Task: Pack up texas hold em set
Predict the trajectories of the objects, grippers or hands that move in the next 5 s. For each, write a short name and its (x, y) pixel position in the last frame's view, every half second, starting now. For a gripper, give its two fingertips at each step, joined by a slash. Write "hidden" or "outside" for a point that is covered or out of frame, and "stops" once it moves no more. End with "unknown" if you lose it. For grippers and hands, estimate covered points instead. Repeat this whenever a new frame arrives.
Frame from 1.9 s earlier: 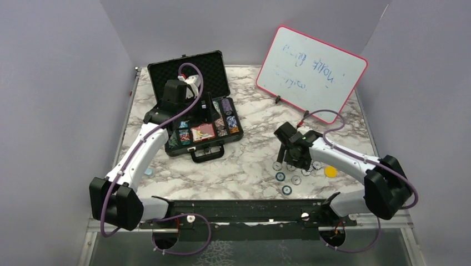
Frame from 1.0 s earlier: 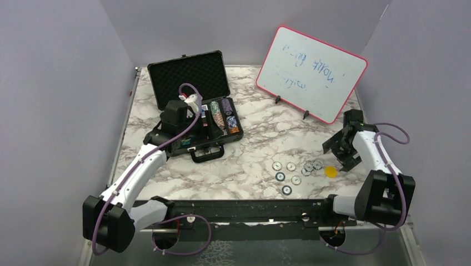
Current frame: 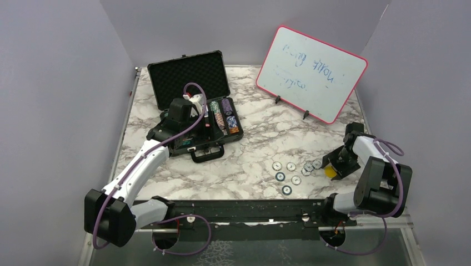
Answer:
yellow round button: (331, 172) (331, 169) (327, 159) (283, 144) (258, 131) (251, 128) (240, 124) (203, 113) (204, 123) (205, 129) (205, 129)
robot's left gripper: (210, 135)/(224, 134) (211, 132)/(225, 131) (218, 132)/(232, 131) (240, 138)/(251, 138) (244, 134)/(253, 134) (248, 127)/(251, 127) (243, 125)/(243, 125) (193, 112)/(193, 112) (199, 123)/(199, 123) (203, 130)/(203, 130) (198, 130)/(202, 127)
robot's right gripper: (324, 168)/(332, 179) (326, 166)/(333, 175) (323, 155)/(330, 163) (279, 142)/(287, 147) (253, 127)/(260, 134) (246, 125)/(252, 132) (244, 117)/(257, 129) (256, 122)/(271, 131) (256, 125)/(271, 133) stops

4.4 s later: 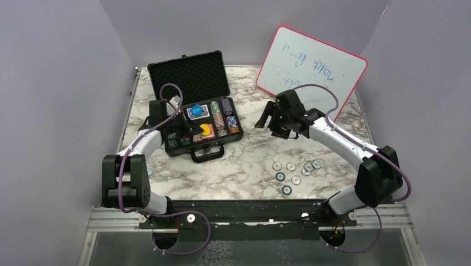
white poker chip: (277, 166) (277, 166) (277, 166) (277, 166) (276, 166) (273, 160) (256, 144) (249, 140) (245, 137) hidden hidden
robot's left gripper: (203, 130)/(203, 130) (200, 131)/(202, 129) (191, 130)/(199, 126) (203, 125)/(213, 124) (205, 124)/(216, 124) (208, 125)/(220, 125) (228, 139)/(239, 139) (239, 135)/(244, 135) (242, 135)/(242, 135) (232, 137)/(232, 137) (226, 137)/(226, 137)
robot's right gripper: (256, 126)/(271, 134) (256, 127)/(272, 134) (264, 133)/(280, 138) (269, 159)/(287, 160) (270, 164)/(282, 164) (272, 161)/(280, 161) (254, 140)/(261, 142) (242, 133)/(248, 137) (238, 130)/(251, 137) (267, 115)/(280, 125) (272, 125)/(286, 133)

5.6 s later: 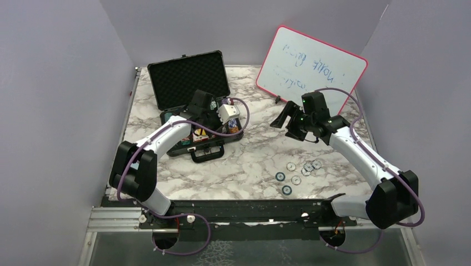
white poker chip: (291, 167) (291, 167) (291, 167) (291, 167) (291, 167) (291, 167) (285, 160) (271, 145) (265, 138) (259, 135) hidden
robot's left gripper: (222, 131)/(222, 131) (221, 130)/(221, 131) (220, 118)/(224, 126) (219, 102)/(228, 108) (215, 108)/(229, 111) (213, 110)/(231, 114) (229, 119)/(243, 125) (254, 141)/(262, 145) (261, 137)/(266, 139) (262, 137)/(262, 137) (239, 134)/(239, 134)
robot's right gripper: (272, 125)/(285, 134) (272, 124)/(285, 133) (273, 128)/(287, 135) (279, 147)/(295, 151) (284, 162)/(299, 166) (287, 165)/(296, 167) (286, 161)/(294, 163) (269, 144)/(274, 148) (264, 134)/(268, 139) (261, 131)/(270, 142) (273, 128)/(287, 139)

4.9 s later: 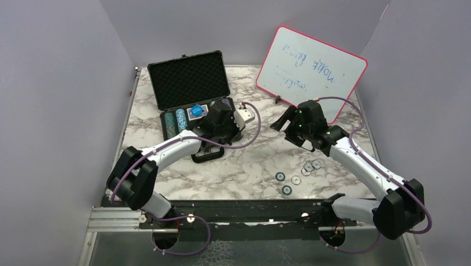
robot's left gripper: (241, 135)/(241, 135) (227, 132)/(227, 132) (223, 130)/(223, 130) (225, 132)/(225, 132) (225, 132)/(225, 132) (226, 133)/(226, 133) (223, 135)/(223, 135) (220, 128)/(224, 136) (230, 119)/(241, 130) (236, 114)/(247, 124) (230, 112)/(246, 123)
robot's right gripper: (272, 126)/(285, 137) (274, 132)/(288, 142) (274, 134)/(288, 143) (273, 137)/(287, 145) (274, 139)/(287, 147) (274, 139)/(287, 147) (274, 140)/(288, 148) (278, 144)/(292, 153) (290, 165)/(306, 172) (292, 176)/(306, 183) (292, 177)/(302, 182)

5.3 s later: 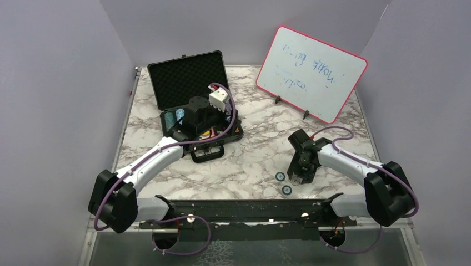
white poker chip: (296, 180) (283, 164) (270, 149) (259, 138) (255, 136) hidden hidden hidden hidden hidden hidden
robot's left gripper: (224, 111)/(241, 121) (231, 115)/(246, 124) (247, 136)/(257, 143) (251, 137)/(259, 141) (255, 136)/(255, 136) (240, 134)/(240, 134) (226, 142)/(226, 142) (225, 137)/(225, 137) (226, 132)/(226, 132) (219, 126)/(223, 133) (218, 120)/(226, 130)
robot's right gripper: (290, 178)/(300, 183) (289, 176)/(297, 180) (270, 147)/(277, 152) (256, 133)/(261, 139) (253, 132)/(260, 140) (263, 129)/(274, 139) (266, 137)/(277, 147) (266, 139)/(278, 149) (267, 140)/(278, 150) (268, 142)/(279, 152) (272, 148)/(285, 157)

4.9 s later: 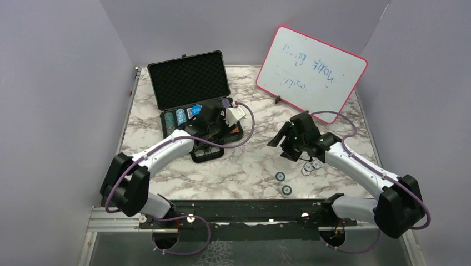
dark teal poker chip: (286, 190) (286, 190) (286, 190) (287, 190) (288, 190) (286, 187) (283, 179) (281, 177) (280, 176) (278, 176) (269, 160)
dark teal poker chip: (280, 176) (280, 176) (280, 176) (280, 176) (280, 176) (280, 176) (280, 176) (280, 176) (280, 176) (278, 176) (269, 160)
robot's left gripper: (218, 122)/(224, 130) (226, 106)/(241, 117) (227, 106)/(242, 116) (227, 106)/(242, 117) (227, 108)/(242, 118) (227, 108)/(242, 118) (227, 108)/(242, 119) (227, 108)/(242, 119) (226, 109)/(241, 120) (226, 109)/(241, 120) (228, 127)/(242, 135)
robot's right gripper: (269, 144)/(281, 154) (282, 170)/(297, 176) (283, 184)/(298, 188) (284, 186)/(295, 188) (281, 189)/(293, 192) (282, 186)/(291, 189) (279, 177)/(288, 179) (275, 175)/(286, 178) (274, 175)/(285, 177) (274, 175)/(283, 177) (267, 157)/(275, 160)

